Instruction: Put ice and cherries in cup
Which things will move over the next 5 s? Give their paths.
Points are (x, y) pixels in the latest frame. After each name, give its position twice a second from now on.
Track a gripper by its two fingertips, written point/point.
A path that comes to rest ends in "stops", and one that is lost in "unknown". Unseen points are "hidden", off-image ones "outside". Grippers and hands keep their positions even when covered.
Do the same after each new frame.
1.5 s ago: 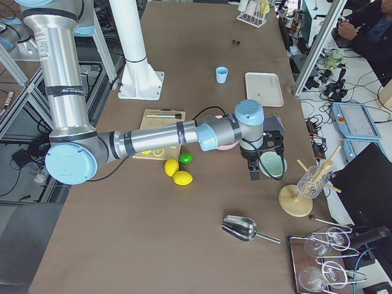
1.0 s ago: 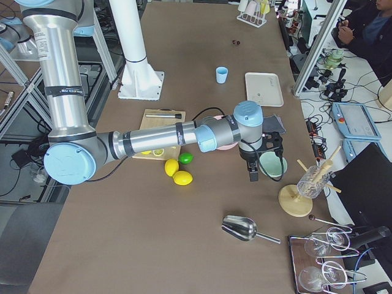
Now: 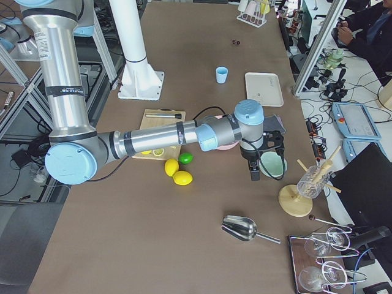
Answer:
clear ice cube: hidden hidden (225, 139) (225, 139) (225, 139) (225, 139) (225, 139) (225, 139) (227, 139) (232, 136) (240, 118)
robot's right gripper: (252, 158)/(256, 178) (252, 153)/(256, 172) (250, 137)/(255, 154) (249, 120)/(250, 135) (242, 121)/(240, 134) (233, 127)/(230, 139) (228, 130)/(226, 141) (226, 133)/(225, 142) (227, 135)/(226, 139) (233, 132)/(232, 136) (242, 112)/(241, 117)

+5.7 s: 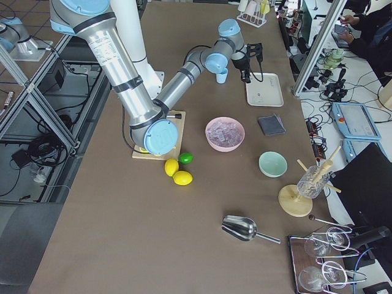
clear ice cube: (247, 83) (242, 76) (237, 73) (231, 71) (226, 69) hidden hidden hidden hidden hidden hidden
robot's right gripper: (249, 79)/(249, 83) (243, 72)/(243, 76) (238, 68)/(239, 72) (230, 66)/(230, 69) (227, 65)/(228, 69) (224, 65)/(225, 69) (224, 60)/(226, 69) (235, 60)/(236, 73) (244, 81)/(245, 96) (240, 110)/(241, 124) (230, 125)/(230, 138)

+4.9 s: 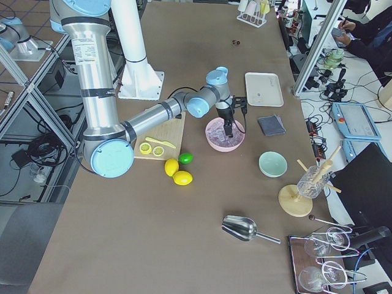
clear ice cube: (222, 140) (222, 140) (222, 140) (221, 140) (221, 140) (225, 128) (232, 110) (239, 91) (241, 78) (238, 69) (232, 70)
robot's right gripper: (232, 124)/(231, 137) (226, 129)/(226, 140) (223, 131)/(223, 139) (222, 133)/(222, 141) (221, 135)/(221, 141) (223, 133)/(223, 136) (229, 122)/(229, 125) (240, 91)/(240, 94) (239, 72)/(239, 75) (236, 67)/(237, 69) (229, 66)/(230, 69)

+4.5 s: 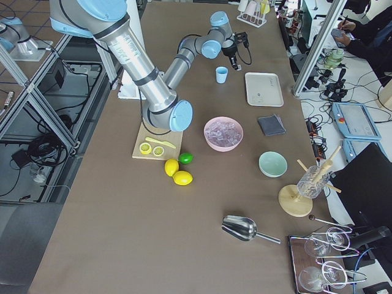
clear ice cube: (238, 69) (232, 70) (226, 70) (222, 70) hidden hidden hidden hidden hidden hidden hidden
robot's right gripper: (236, 67)/(237, 69) (229, 66)/(230, 69) (224, 65)/(225, 67) (222, 66)/(223, 69) (220, 64)/(222, 70) (228, 61)/(231, 73) (241, 77)/(244, 92) (242, 106)/(245, 121) (236, 126)/(236, 140) (234, 126)/(231, 140) (228, 117)/(225, 129)

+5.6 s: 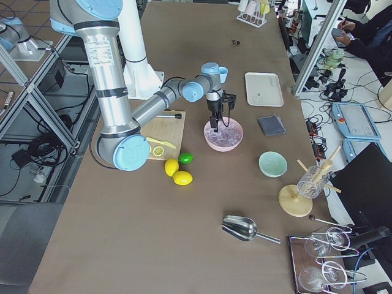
robot's right gripper: (220, 122)/(216, 132) (222, 126)/(218, 135) (222, 131)/(218, 139) (220, 132)/(217, 139) (220, 131)/(217, 137) (220, 134)/(218, 138) (222, 137)/(222, 137) (225, 137)/(225, 137) (223, 133)/(222, 137) (222, 129)/(217, 138) (219, 129)/(216, 136)

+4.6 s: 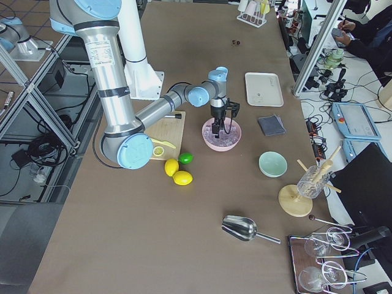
clear ice cube: (215, 136) (215, 136) (214, 135) (214, 135) (214, 135) (215, 135) (219, 133) (224, 130) (228, 126) (231, 105) (235, 83)
robot's right gripper: (221, 129)/(217, 138) (218, 129)/(215, 136) (218, 129)/(215, 136) (218, 130)/(215, 137) (218, 131)/(215, 137) (218, 131)/(215, 136) (218, 131)/(215, 137) (218, 132)/(217, 135) (232, 122)/(231, 126) (246, 86)/(245, 90) (240, 69)/(240, 73)

